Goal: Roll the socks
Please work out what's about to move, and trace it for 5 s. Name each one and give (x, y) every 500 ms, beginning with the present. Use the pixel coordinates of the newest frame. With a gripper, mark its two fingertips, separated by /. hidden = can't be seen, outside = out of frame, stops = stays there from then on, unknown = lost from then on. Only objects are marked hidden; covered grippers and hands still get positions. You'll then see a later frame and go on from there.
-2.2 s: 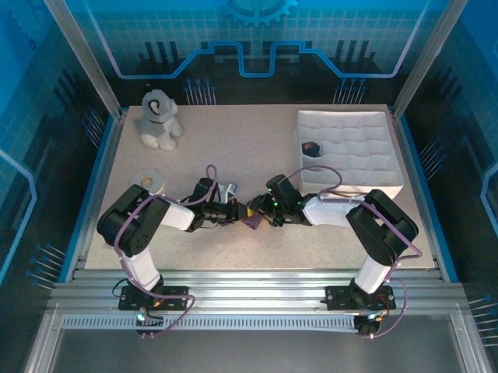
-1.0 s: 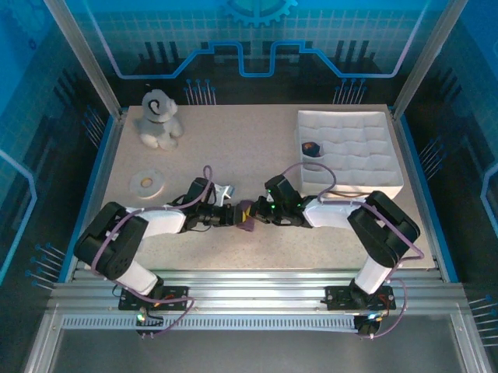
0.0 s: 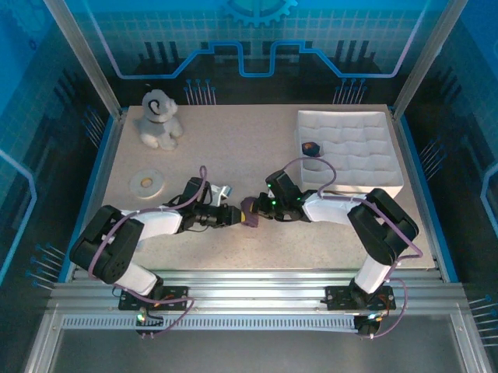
purple sock: (250, 212) (252, 212) (256, 213) (252, 212) (252, 206) (277, 162) (329, 138) (339, 141) (337, 140) (324, 147) (305, 159)
white compartment organizer box: (348, 153) (348, 153) (348, 153) (348, 153) (348, 153) (348, 153) (348, 153) (348, 153) (350, 150) (340, 154) (321, 165)
dark blue rolled sock: (310, 149) (310, 149) (310, 149) (310, 149) (310, 149) (310, 149) (310, 149) (310, 149) (313, 145) (303, 147) (285, 155)
robot's left gripper: (240, 220)/(244, 219) (244, 218)/(247, 217) (245, 221)/(248, 221) (244, 223)/(246, 222) (233, 212)/(237, 212) (227, 195)/(232, 195) (249, 179)/(254, 179) (301, 174)/(307, 176) (304, 168)/(311, 170) (295, 169)/(301, 170) (259, 181)/(266, 183)
robot's right gripper: (255, 210)/(255, 210) (252, 209)/(262, 213) (252, 212)/(264, 216) (248, 212)/(255, 214) (248, 207)/(254, 209) (273, 157)/(277, 157) (330, 137)/(336, 137) (339, 140)/(344, 139) (335, 137)/(340, 137) (325, 146)/(331, 146) (299, 165)/(304, 164)

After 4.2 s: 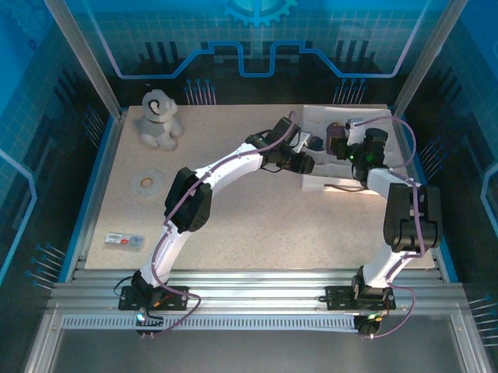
purple sock: (335, 139) (316, 152) (298, 164) (279, 176) (270, 176) (261, 176) (252, 176) (252, 177) stops
white compartment organizer box: (352, 148) (333, 159) (313, 169) (294, 179) (283, 176) (272, 173) (261, 170) stops
dark blue rolled sock: (314, 143) (296, 150) (278, 158) (260, 166) (248, 166) (236, 167) (223, 168) stops
robot's left gripper: (303, 167)/(310, 169) (278, 174)/(286, 176) (250, 189)/(258, 190) (228, 194)/(236, 194) (209, 203)/(216, 202) (210, 204)/(216, 203) (210, 204)/(216, 203) (209, 204)/(216, 203) (207, 198)/(219, 197) (190, 172)/(217, 178) (150, 174)/(180, 172)
robot's right gripper: (333, 139)/(338, 138) (317, 154)/(322, 153) (285, 175)/(290, 173) (277, 177)/(282, 174) (244, 175)/(248, 172) (249, 180)/(253, 177) (249, 179)/(258, 173) (248, 179)/(259, 172) (255, 160)/(271, 150) (305, 144)/(334, 135) (338, 176)/(367, 174)

